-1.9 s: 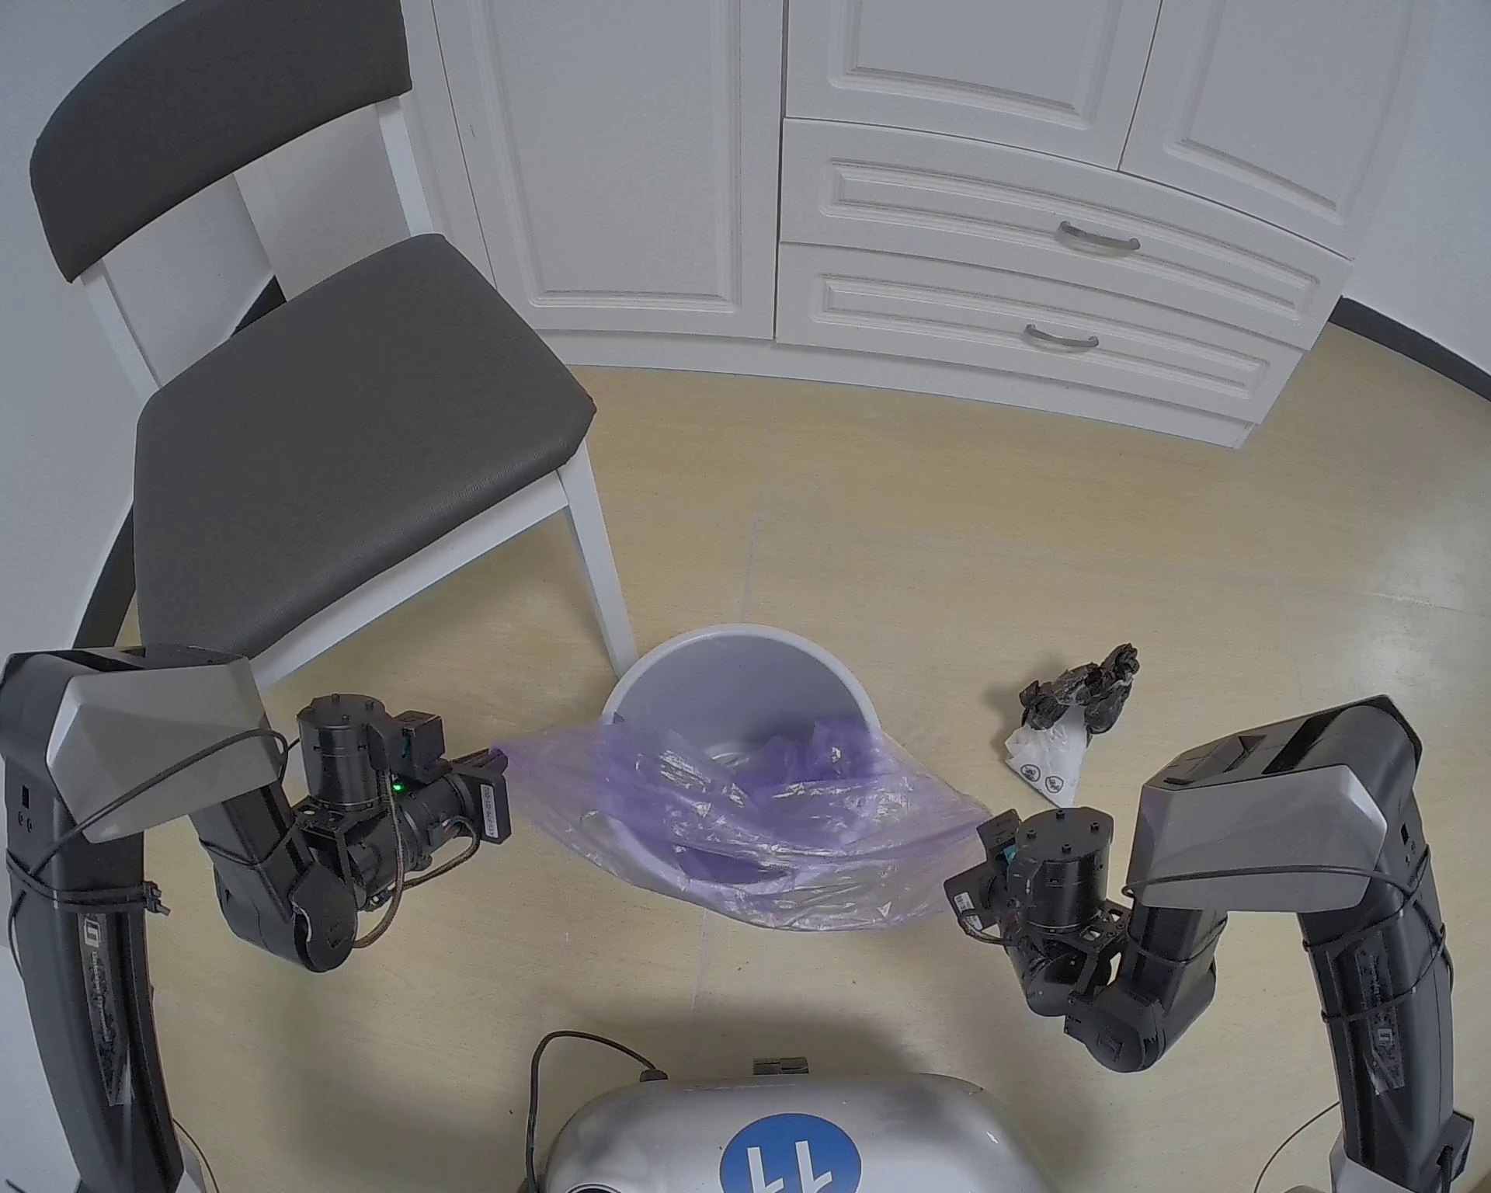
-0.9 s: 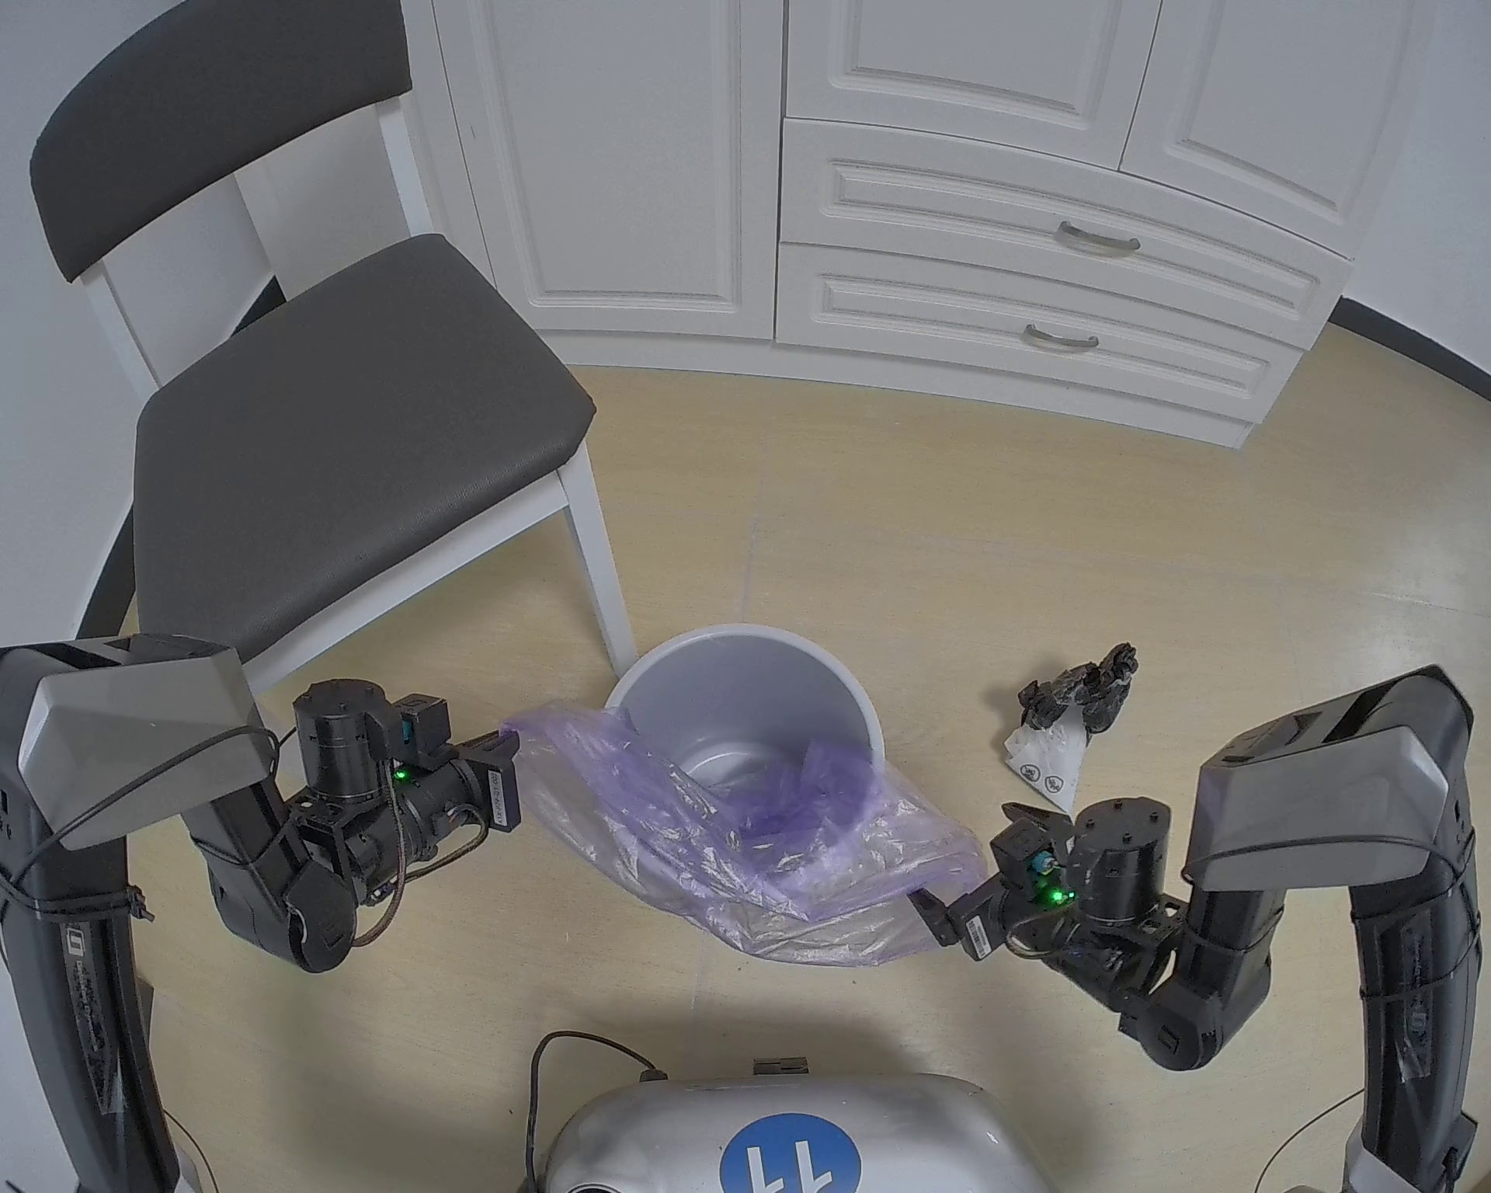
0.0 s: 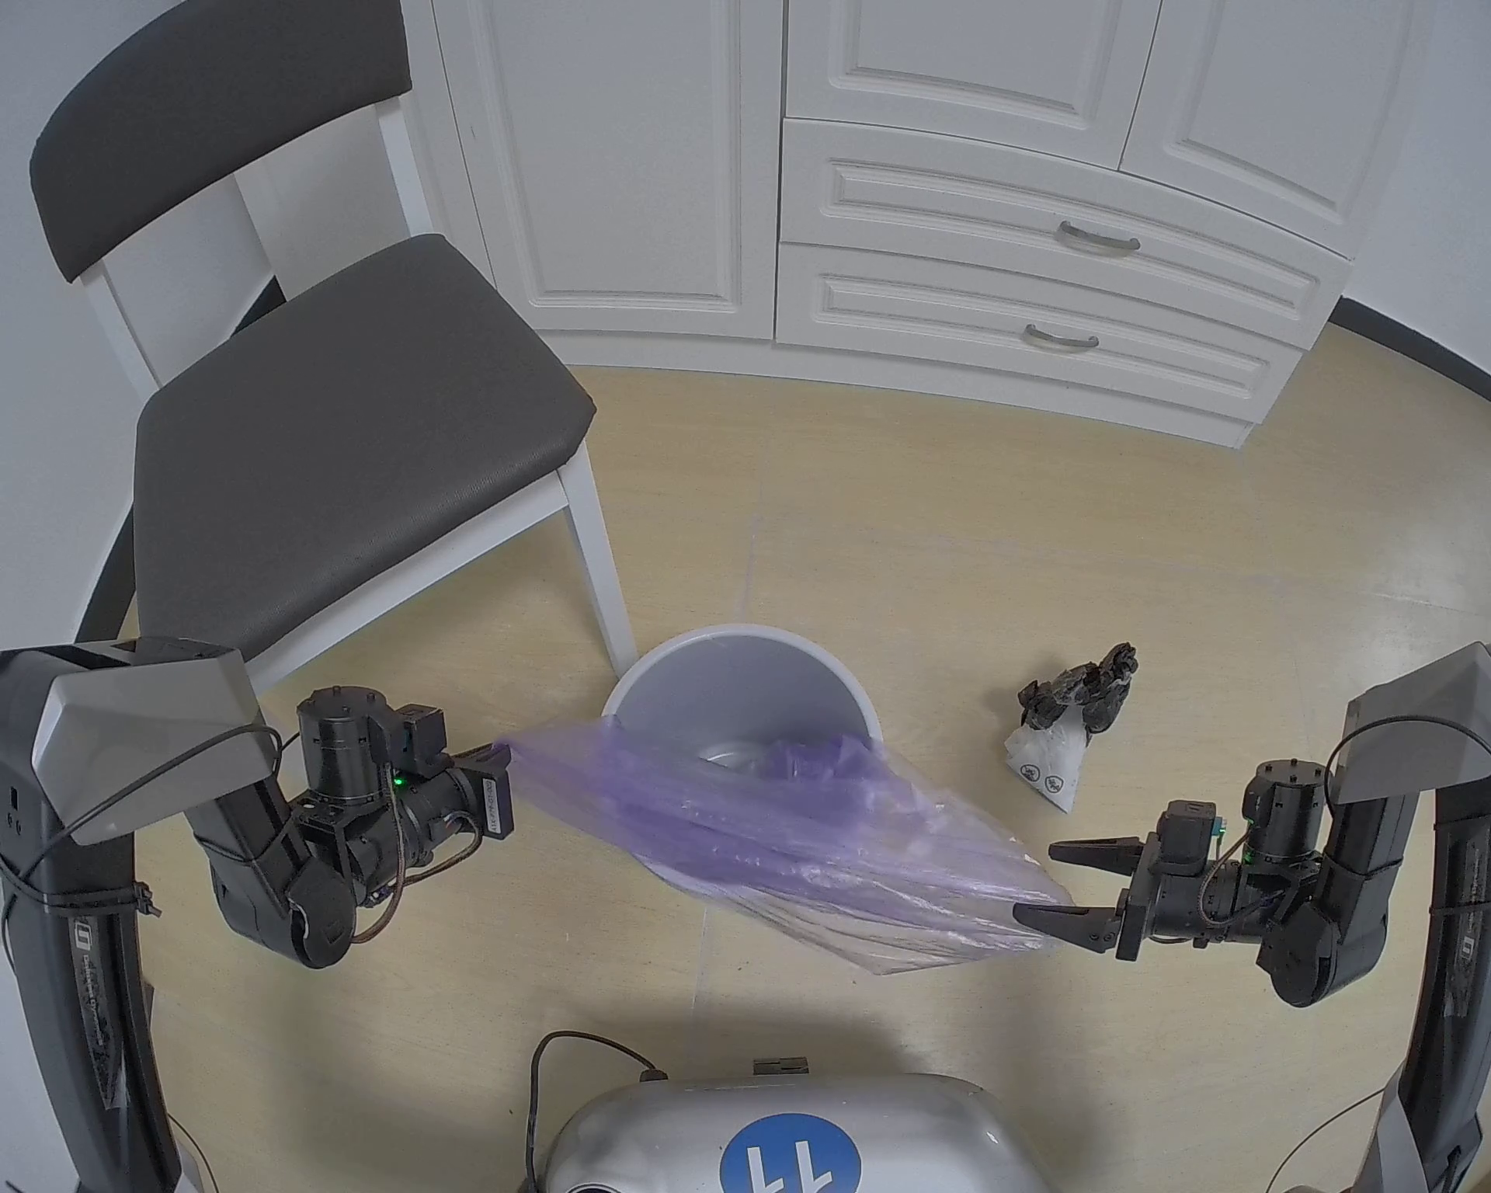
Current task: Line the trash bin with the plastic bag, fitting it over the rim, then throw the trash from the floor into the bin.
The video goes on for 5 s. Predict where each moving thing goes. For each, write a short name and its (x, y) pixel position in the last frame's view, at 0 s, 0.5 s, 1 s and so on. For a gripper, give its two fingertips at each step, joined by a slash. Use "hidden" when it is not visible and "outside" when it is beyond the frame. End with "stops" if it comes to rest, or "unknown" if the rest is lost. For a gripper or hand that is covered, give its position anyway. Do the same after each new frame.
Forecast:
purple plastic bag: (778, 841) (768, 843) (758, 846) (748, 848) (738, 846) (736, 850) (736, 850) (736, 849) (739, 837) (741, 817) (743, 786)
robot's left gripper: (499, 751)/(504, 752) (491, 757)/(497, 757) (497, 744)/(502, 745) (449, 733)/(546, 749) (439, 725)/(535, 748) (440, 723)/(536, 746) (441, 723)/(537, 747) (441, 723)/(538, 746) (443, 725)/(538, 749) (443, 725)/(539, 748) (444, 708)/(540, 731)
robot's right gripper: (1020, 916)/(1053, 857) (1029, 908)/(1064, 853) (988, 822)/(1076, 773) (819, 804)/(926, 727) (728, 845)/(813, 724) (746, 914)/(817, 791) (727, 933)/(791, 814) (722, 896)/(787, 786) (753, 808)/(759, 798) (755, 703)/(759, 698) (762, 642)/(766, 638)

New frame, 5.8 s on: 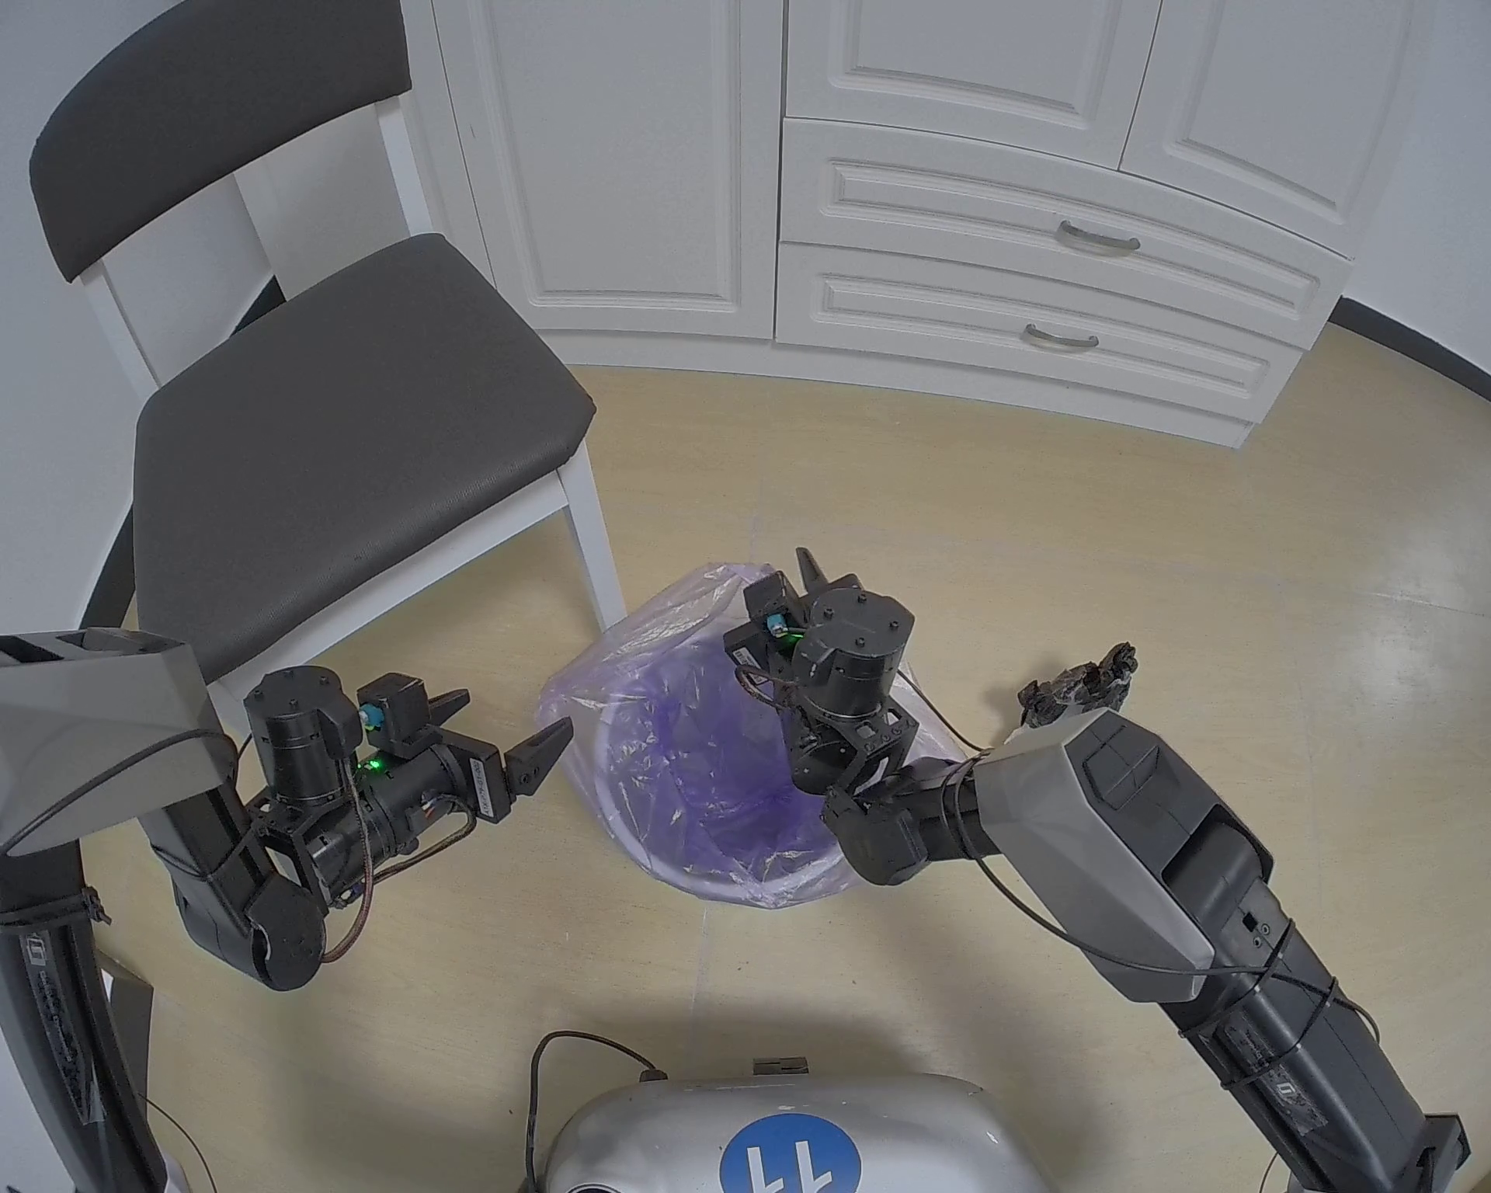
purple plastic bag: (745, 736) (743, 746) (752, 754) (761, 762) (767, 770) (760, 773) (763, 760) (756, 760) (750, 762) (752, 761) (751, 737)
robot's left gripper: (465, 698)/(564, 724) (471, 706)/(570, 733) (476, 714)/(575, 742) (515, 736)/(615, 768) (578, 669)/(679, 692) (562, 606)/(665, 605) (557, 607)/(658, 599) (536, 643)/(639, 640) (502, 649)/(608, 653) (517, 669)/(622, 677) (517, 652)/(619, 650)
robot's right gripper: (769, 571)/(802, 555) (731, 599)/(828, 537) (751, 681)/(858, 626) (755, 627)/(885, 630) (726, 663)/(853, 663) (753, 751)/(876, 721) (818, 747)/(935, 706) (840, 683)/(965, 673) (840, 785)/(964, 765) (845, 724)/(963, 720) (862, 576)/(966, 606)

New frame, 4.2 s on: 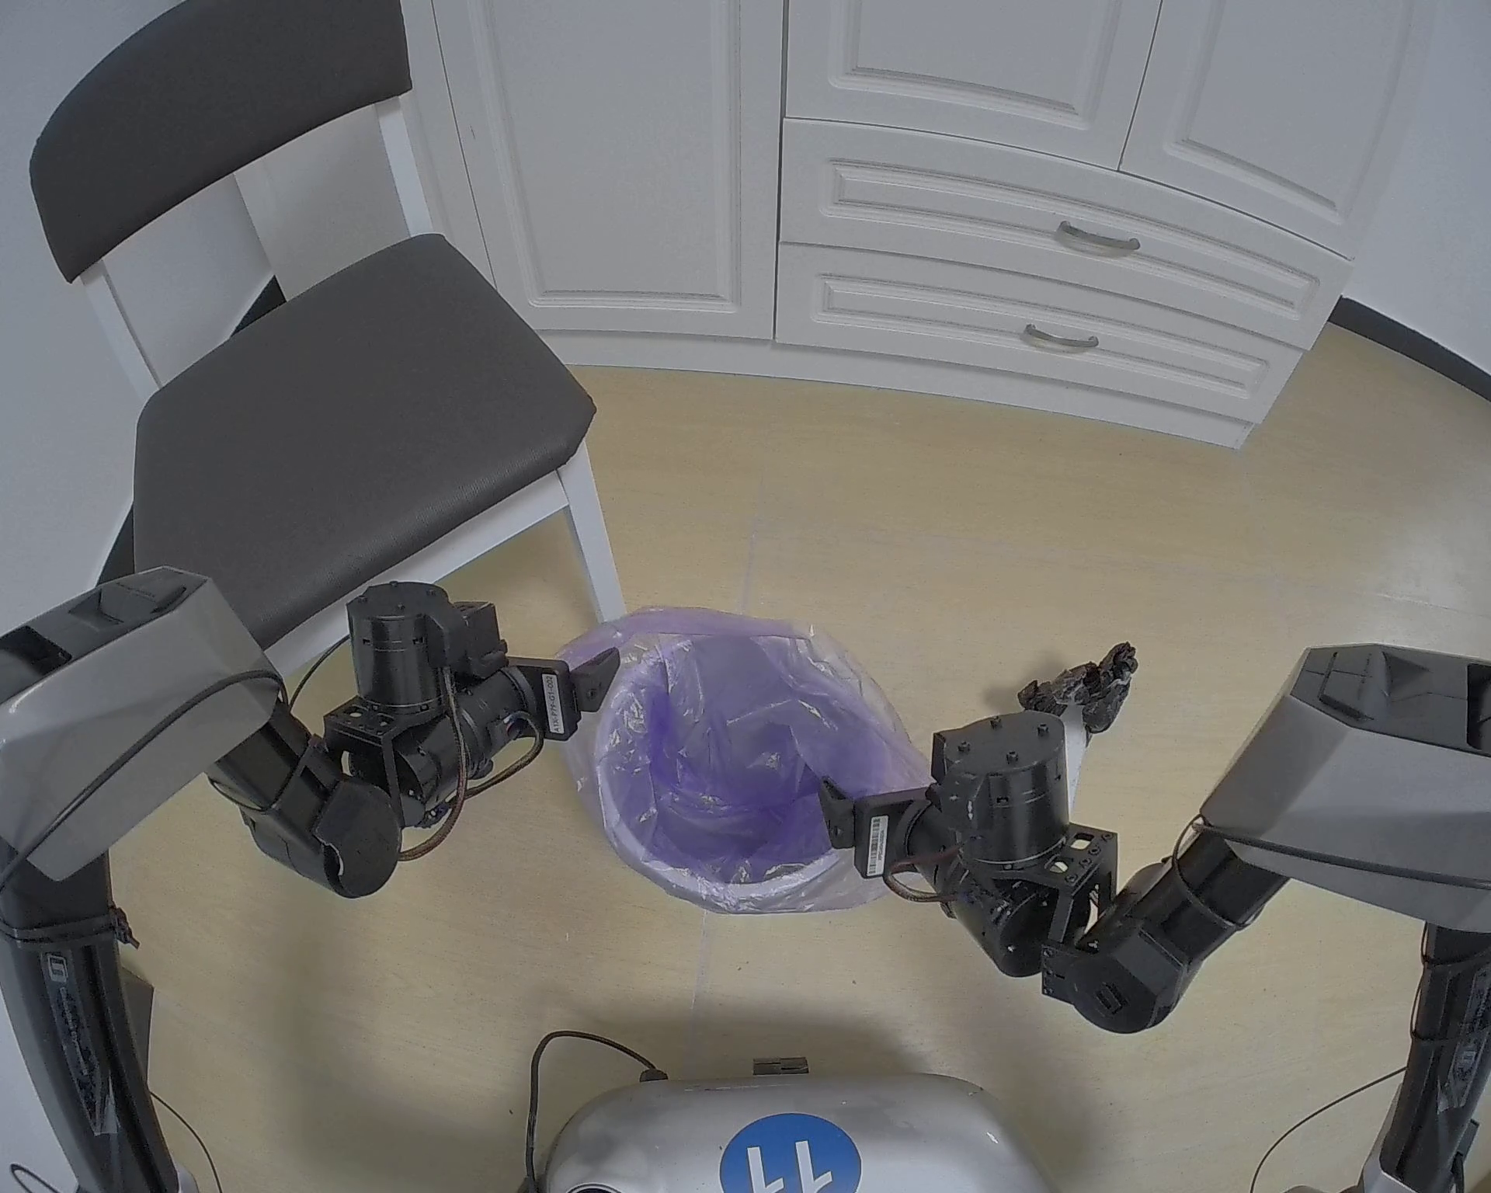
purple plastic bag: (750, 762) (753, 760) (750, 722) (750, 731) (750, 740) (749, 744) (750, 740) (748, 749) (748, 768) (748, 787) (748, 787)
robot's left gripper: (503, 650)/(609, 657) (523, 672)/(627, 681) (504, 633)/(604, 623) (496, 628)/(592, 611) (492, 653)/(586, 637) (478, 677)/(572, 664) (464, 699)/(563, 703) (474, 738)/(572, 749) (488, 780)/(582, 793) (486, 802)/(578, 817) (467, 772)/(562, 787)
robot's right gripper: (832, 781)/(955, 763) (852, 672)/(965, 681) (868, 577)/(966, 611) (880, 589)/(971, 625) (884, 618)/(973, 652) (893, 615)/(979, 651) (910, 658)/(1007, 680) (920, 710)/(1018, 722) (913, 746)/(1007, 756) (904, 788)/(995, 794) (917, 760)/(1012, 767)

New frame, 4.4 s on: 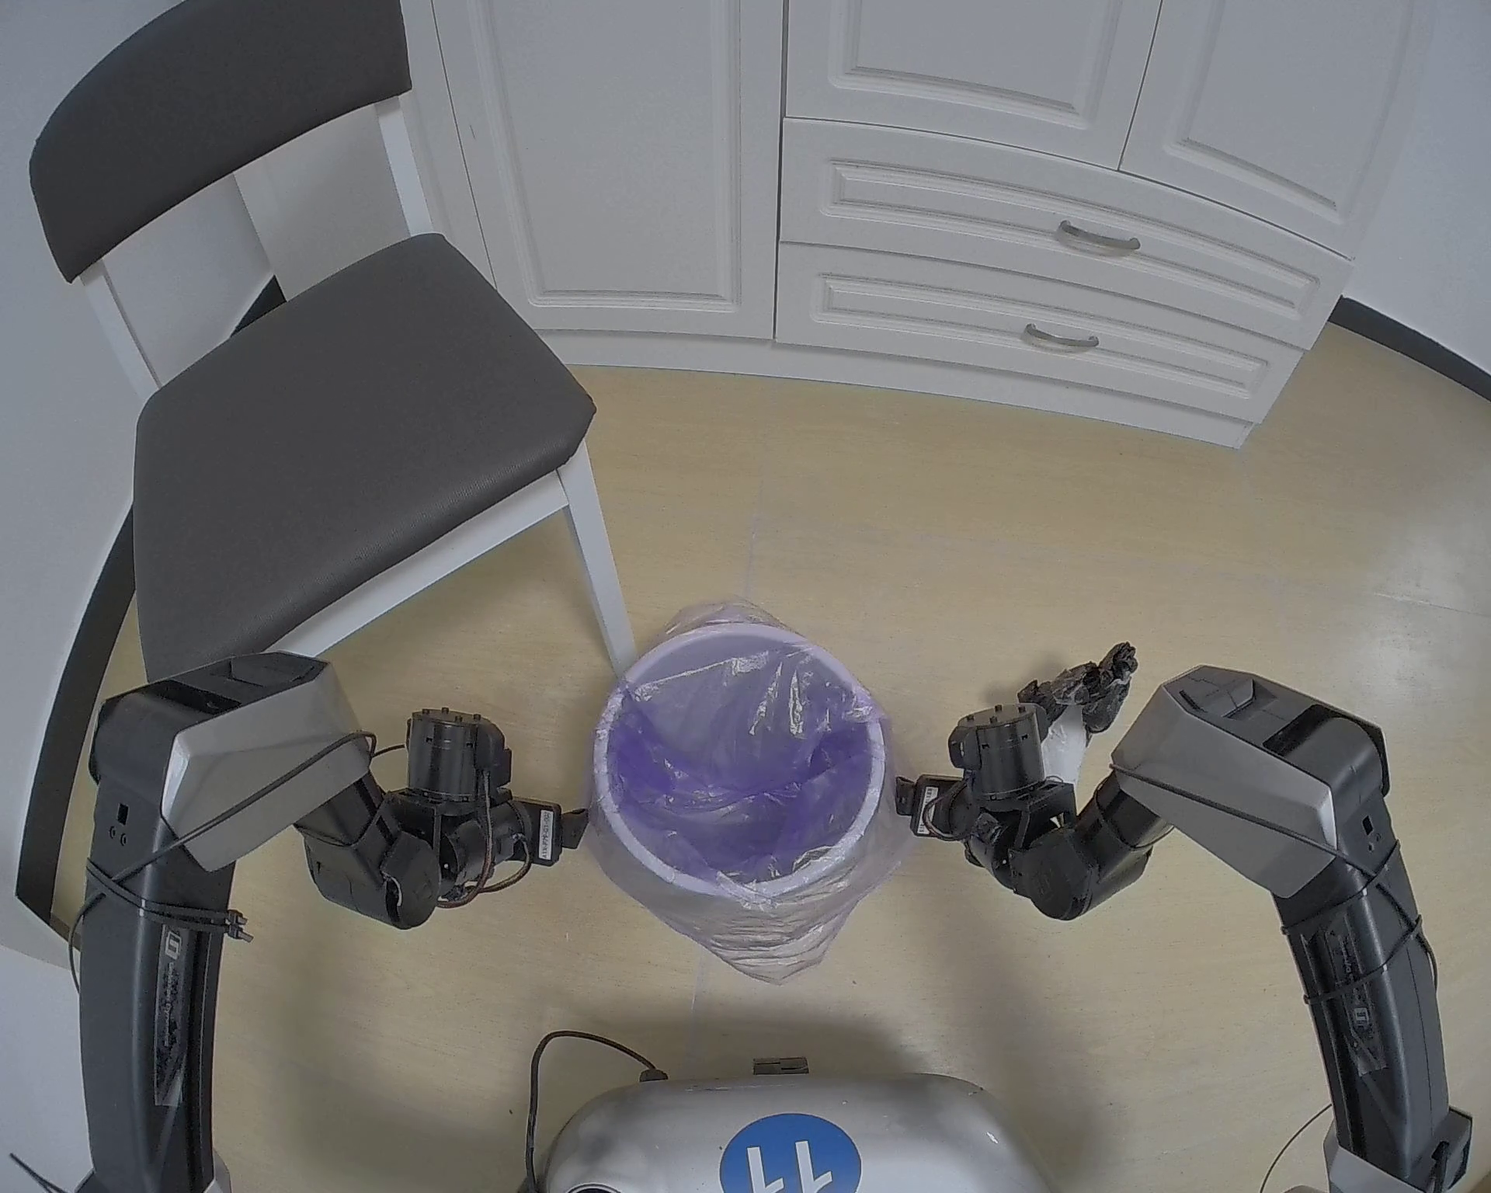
robot's left gripper: (487, 800)/(579, 815) (473, 784)/(566, 798) (453, 743)/(550, 759) (488, 763)/(583, 808) (526, 832)/(611, 893) (528, 835)/(612, 892) (508, 788)/(602, 818) (531, 822)/(621, 858) (456, 761)/(546, 807) (512, 770)/(604, 789) (512, 788)/(604, 804)
robot's right gripper: (905, 784)/(997, 791) (912, 771)/(1005, 778) (931, 766)/(1035, 757) (920, 893)/(1021, 835) (895, 925)/(989, 870) (906, 903)/(999, 861) (912, 922)/(1008, 869) (917, 919)/(1014, 862) (914, 868)/(1013, 819) (888, 777)/(990, 761) (880, 743)/(977, 742)

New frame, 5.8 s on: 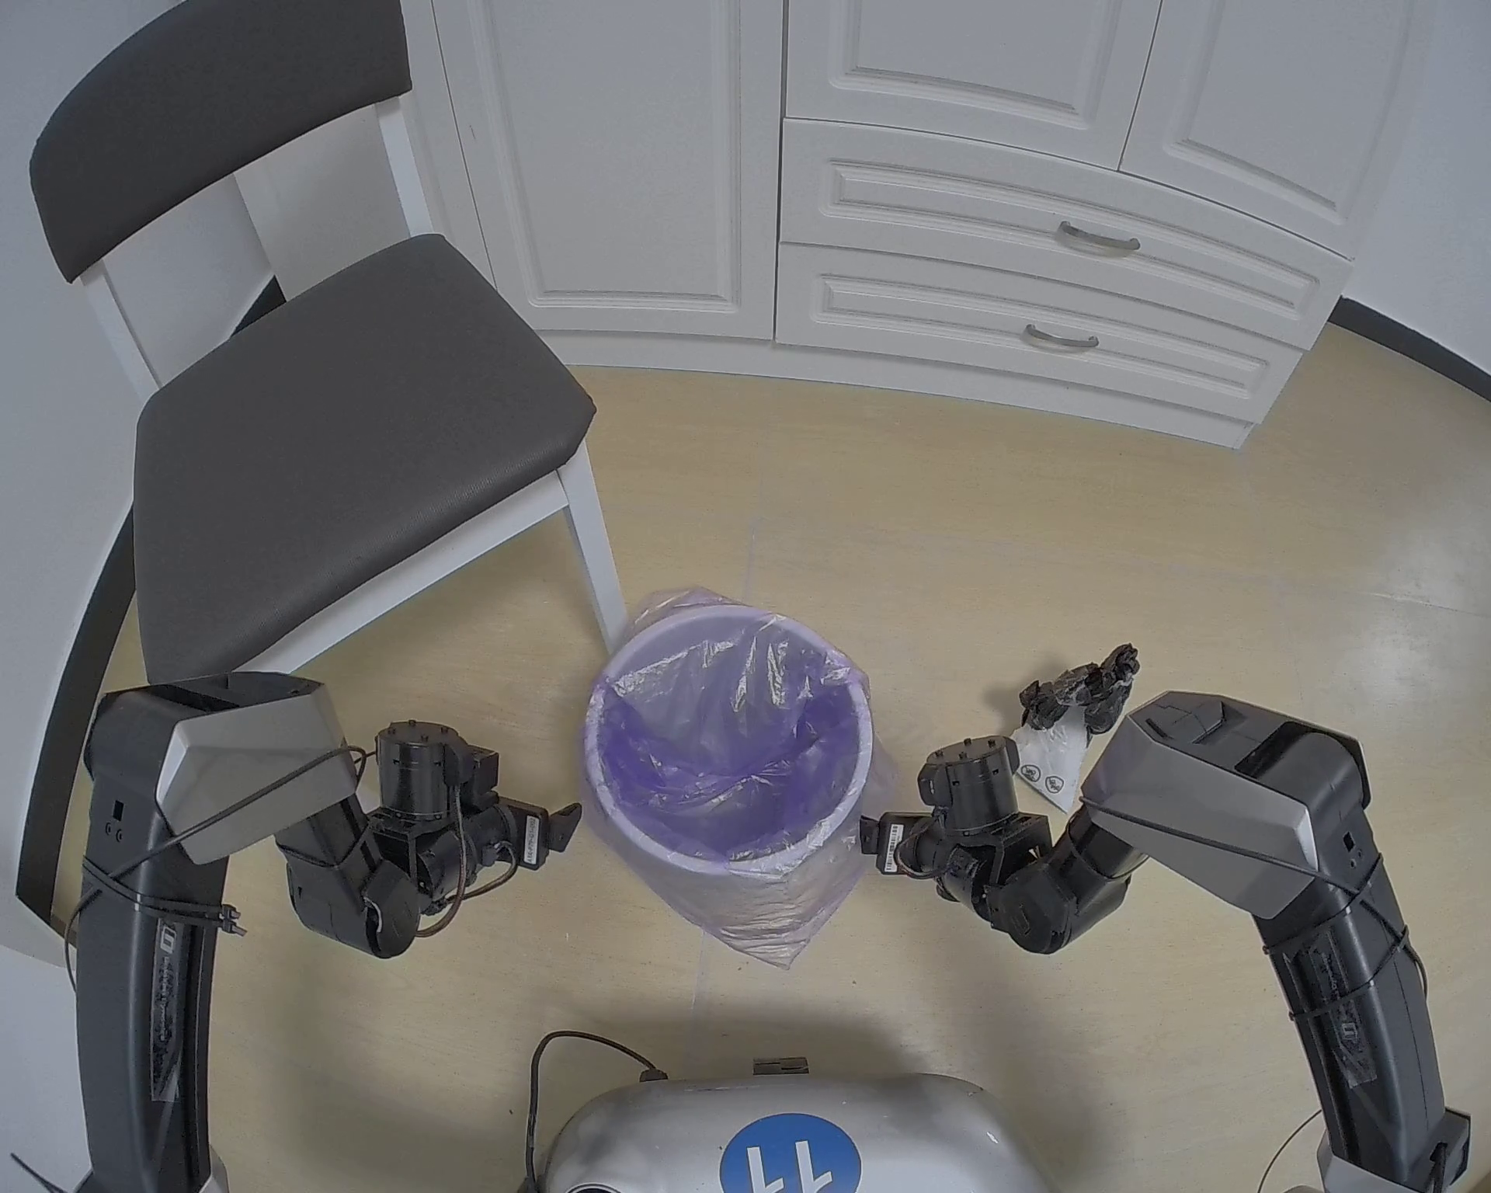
robot's left gripper: (482, 784)/(573, 808) (471, 730)/(565, 740) (513, 765)/(606, 768) (504, 786)/(597, 792) (490, 778)/(584, 784) (489, 778)/(583, 784) (482, 774)/(576, 781) (465, 789)/(557, 819) (442, 774)/(534, 818) (427, 758)/(530, 796) (395, 745)/(508, 775)
robot's right gripper: (864, 821)/(957, 823) (879, 800)/(974, 801) (881, 790)/(976, 792) (882, 790)/(977, 792) (888, 680)/(982, 699) (861, 738)/(950, 757) (874, 797)/(965, 805) (907, 811)/(1004, 799) (954, 793)/(1056, 759) (1071, 815)/(1173, 791) (1166, 754)/(1265, 752)

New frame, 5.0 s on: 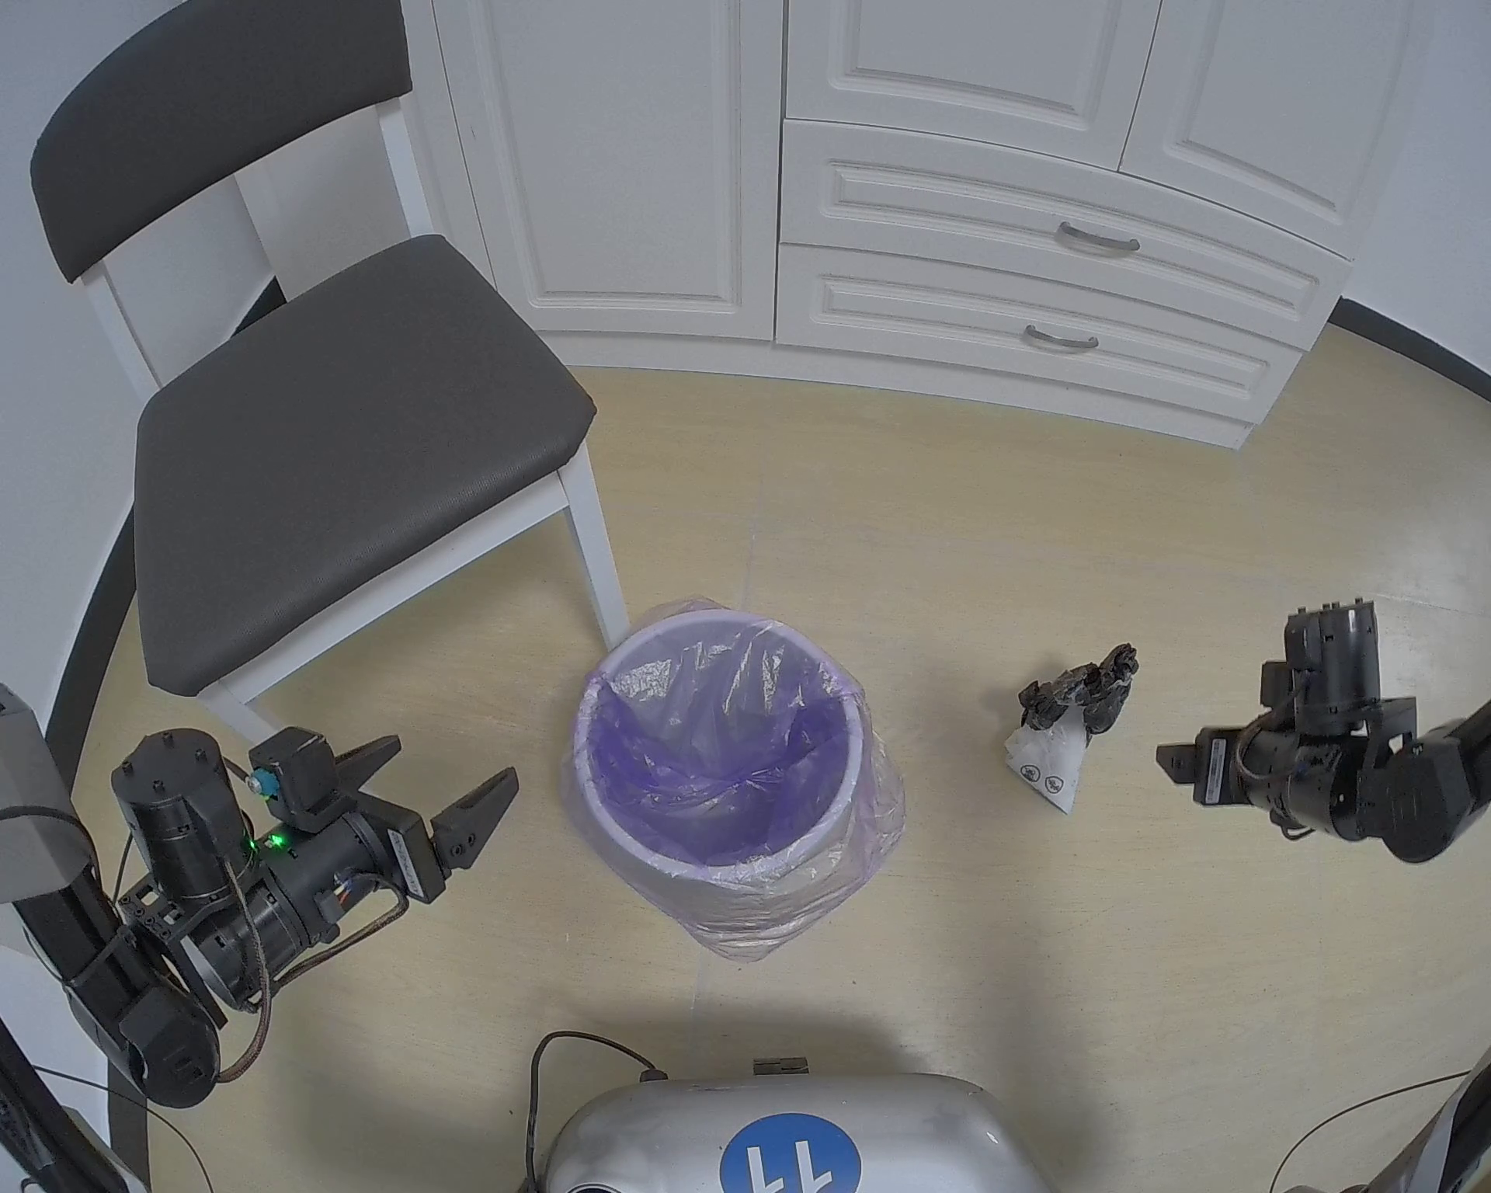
robot's left gripper: (395, 745)/(508, 775) (374, 686)/(492, 723) (342, 666)/(461, 706) (338, 664)/(458, 709) (328, 660)/(449, 707) (323, 658)/(444, 707) (309, 647)/(432, 694) (305, 642)/(429, 689) (306, 645)/(431, 692) (313, 654)/(437, 705) (315, 659)/(439, 710)
robot's right gripper: (1166, 754)/(1265, 752) (1117, 689)/(1200, 732) (1089, 667)/(1149, 724) (1101, 627)/(1153, 687) (1101, 635)/(1149, 694) (1111, 624)/(1185, 660) (1092, 610)/(1176, 629) (1150, 601)/(1238, 618) (1107, 657)/(1179, 690) (1071, 680)/(1126, 734) (1064, 685)/(1109, 728)

